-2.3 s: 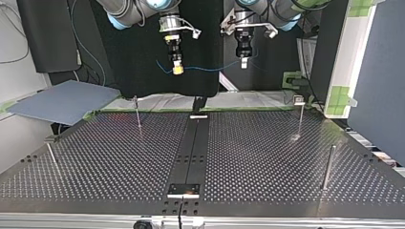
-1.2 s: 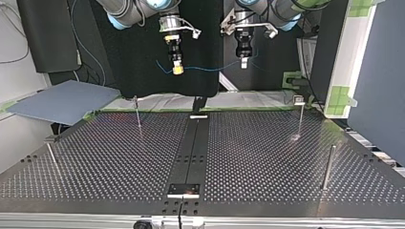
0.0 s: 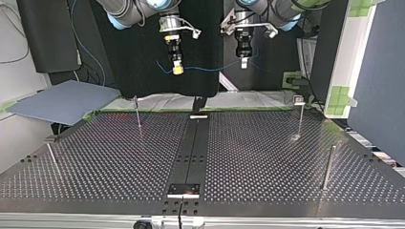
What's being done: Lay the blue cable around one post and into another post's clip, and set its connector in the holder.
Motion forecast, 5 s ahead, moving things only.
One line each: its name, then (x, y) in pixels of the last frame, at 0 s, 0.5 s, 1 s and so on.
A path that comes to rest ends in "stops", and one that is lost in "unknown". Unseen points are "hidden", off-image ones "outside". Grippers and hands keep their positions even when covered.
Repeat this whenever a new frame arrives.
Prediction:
robot's right gripper: (178, 69) (178, 69) (178, 69) (178, 69) (178, 69) (178, 69) (178, 69) (178, 70) (177, 70) (181, 70) (182, 62)

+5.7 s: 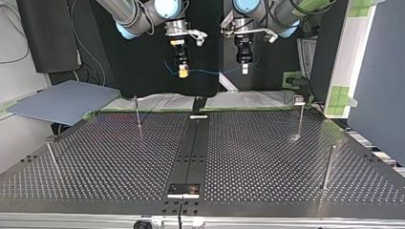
blue cable: (215, 73) (220, 85) (227, 100) (239, 110) (257, 116) (274, 129) (287, 144) (293, 154) (289, 153) (283, 154) (275, 155)
robot's left gripper: (245, 72) (253, 83) (277, 100) (296, 112) (325, 116) (358, 139) (379, 164) (403, 183) (385, 182) (370, 177) (358, 173)
robot's right gripper: (184, 71) (187, 86) (187, 103) (195, 109) (207, 118) (218, 126) (225, 136) (230, 146) (229, 147) (225, 147) (219, 148)

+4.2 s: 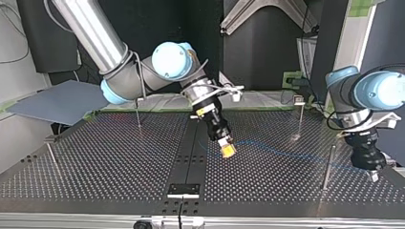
blue cable: (288, 153) (280, 155) (271, 156) (265, 156) (265, 155) (265, 151) (260, 146) (254, 141) (247, 137) (237, 132) (230, 124)
robot's left gripper: (375, 179) (362, 175) (350, 171) (337, 168) (337, 165) (336, 165) (333, 165) (333, 166) (330, 165) stops
robot's right gripper: (228, 147) (222, 148) (215, 149) (207, 146) (204, 144) (201, 138) (195, 125) (183, 116) (168, 106) (146, 93) (134, 76)

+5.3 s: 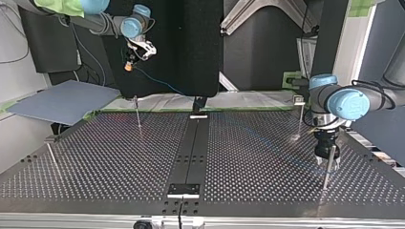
blue cable: (227, 118) (224, 119) (221, 120) (219, 119) (222, 118) (225, 118) (224, 118) (222, 119) (223, 118) (227, 116) (230, 116)
robot's right gripper: (130, 66) (121, 73) (116, 72) (103, 77) (113, 85) (112, 88) (105, 88) (94, 101) (95, 97) (103, 95) (108, 90)

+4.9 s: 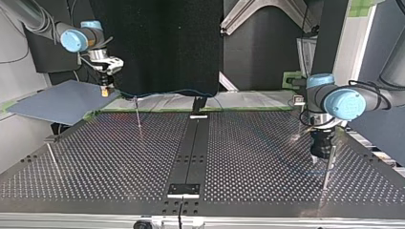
blue cable: (229, 116) (232, 116) (233, 115) (234, 115) (235, 114) (236, 114) (237, 114) (238, 114) stops
robot's left gripper: (324, 164) (323, 164) (323, 161) (329, 158) (329, 151) (333, 151) (335, 142) (313, 119) (283, 100) (268, 107) (253, 112)
robot's right gripper: (108, 91) (113, 88) (118, 88) (118, 88) (119, 89) (120, 89) (121, 89) (123, 90) (123, 90) (125, 86) (128, 86)

